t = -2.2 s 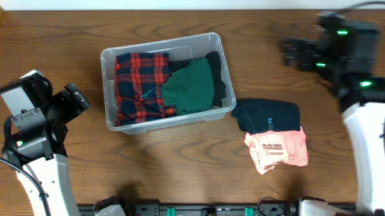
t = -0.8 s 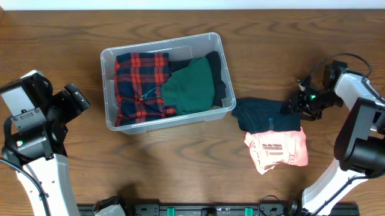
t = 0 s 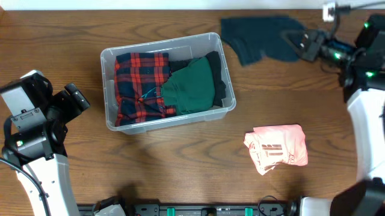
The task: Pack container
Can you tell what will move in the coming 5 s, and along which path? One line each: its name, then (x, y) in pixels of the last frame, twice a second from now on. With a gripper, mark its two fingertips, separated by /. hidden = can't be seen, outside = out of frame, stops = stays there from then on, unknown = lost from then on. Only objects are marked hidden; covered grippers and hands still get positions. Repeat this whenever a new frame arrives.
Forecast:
dark navy folded garment: (262, 39) (161, 65) (154, 88) (152, 97) stops
pink printed shirt: (277, 148) (277, 148) (277, 148) (277, 148) (277, 148) (277, 148) (277, 148) (273, 134) (266, 110) (254, 51) (171, 50)
robot's right gripper: (277, 28)/(277, 28) (177, 56)/(177, 56) (172, 91)/(175, 91) (216, 59)/(234, 56) (312, 85)/(334, 99) (294, 107)/(316, 114) (285, 133)/(306, 137) (287, 148)/(295, 149) (282, 106)/(282, 106) (270, 52)/(270, 52) (182, 46)/(182, 46)

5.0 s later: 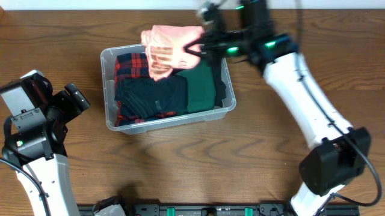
pink printed shirt: (171, 50) (170, 55) (172, 55) (172, 55) (173, 58) stops
robot's right gripper: (182, 46)/(182, 46) (188, 63)/(188, 63) (190, 57)/(198, 54) (169, 38)/(176, 33) (172, 64)/(176, 62) (169, 50)/(178, 44) (164, 56)/(169, 53) (167, 65)/(172, 62) (178, 44)/(205, 24) (222, 49)/(256, 29) (302, 32)/(342, 24)

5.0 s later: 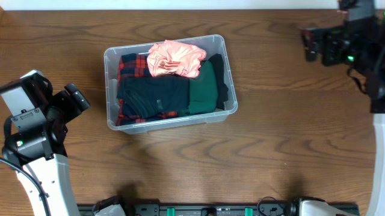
robot's left gripper: (45, 110)/(77, 92) (45, 110)/(77, 92) (45, 110)/(77, 92) (45, 110)/(77, 92) (45, 110)/(77, 92) (45, 110)/(77, 92) (45, 110)/(77, 92) (45, 110)/(77, 92) (50, 114)/(88, 100) (76, 118)/(114, 116) (94, 128)/(129, 129)
robot's right gripper: (302, 32)/(342, 24) (326, 46)/(379, 30) (308, 80)/(353, 67) (287, 121)/(325, 113) (280, 131)/(314, 126) (276, 128)/(309, 124) stops

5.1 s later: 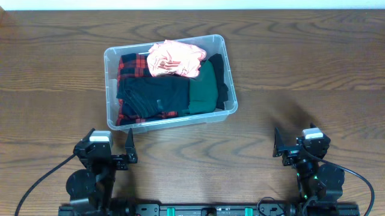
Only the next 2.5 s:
robot's left gripper: (96, 129)/(130, 130) (103, 131)/(136, 133) (109, 134)/(140, 137) stops

